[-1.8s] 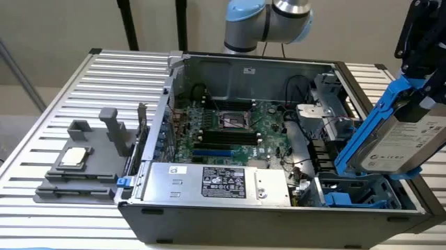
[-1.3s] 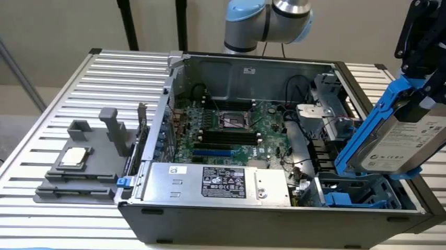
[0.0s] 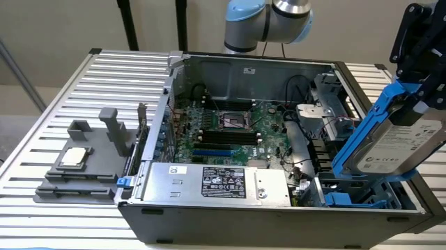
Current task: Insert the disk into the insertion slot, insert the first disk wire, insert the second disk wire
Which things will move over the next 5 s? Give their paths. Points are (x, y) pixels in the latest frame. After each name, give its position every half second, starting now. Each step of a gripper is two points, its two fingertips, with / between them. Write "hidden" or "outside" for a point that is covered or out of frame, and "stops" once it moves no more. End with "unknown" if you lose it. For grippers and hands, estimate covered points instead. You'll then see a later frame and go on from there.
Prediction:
hard disk in blue caddy: (400, 135) (397, 137) (395, 140) (392, 142) (391, 145) (389, 148) (387, 151) (385, 153) (384, 154) stops
gripper: (390, 106)/(401, 120) (386, 109)/(397, 123) (384, 113)/(394, 127) (383, 115)/(392, 130) (383, 118)/(392, 134) (381, 122)/(390, 138) (379, 125)/(388, 140) (377, 127)/(386, 142) (376, 128)/(385, 143) stops

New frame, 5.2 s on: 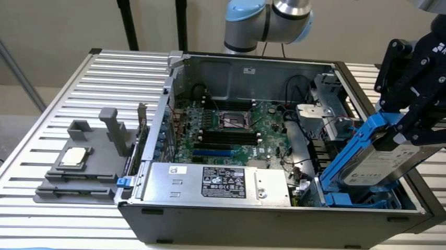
hard disk in blue caddy: (383, 156) (382, 157) (382, 157) (382, 157) (381, 158) (380, 159) (380, 159) (379, 160) (379, 160) (378, 161) (376, 163)

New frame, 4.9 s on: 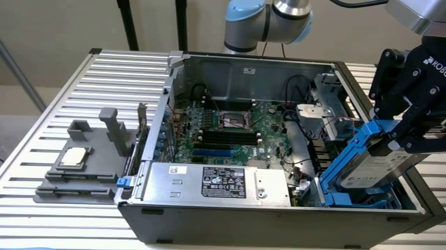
hard disk in blue caddy: (378, 161) (370, 171) (367, 175) stops
gripper: (368, 135)/(377, 151) (367, 133)/(379, 153) (367, 133)/(379, 153) (367, 134)/(379, 154) (365, 136)/(377, 156) (363, 140)/(375, 160) (361, 144)/(372, 164) stops

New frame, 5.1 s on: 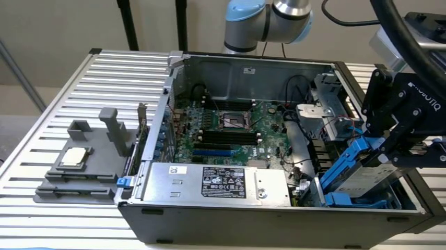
hard disk in blue caddy: (367, 174) (366, 174) (366, 172) (369, 169) (373, 166) (376, 163) stops
gripper: (361, 147)/(369, 162) (361, 147)/(368, 161) (361, 146)/(368, 160) (363, 143)/(371, 157) (367, 138)/(375, 153) (371, 134)/(379, 149) stops

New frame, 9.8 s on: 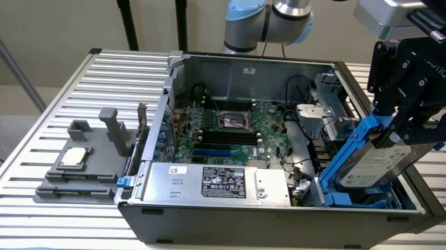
hard disk in blue caddy: (378, 158) (377, 158) (377, 159) (376, 159) (371, 164) (349, 191) (340, 201) stops

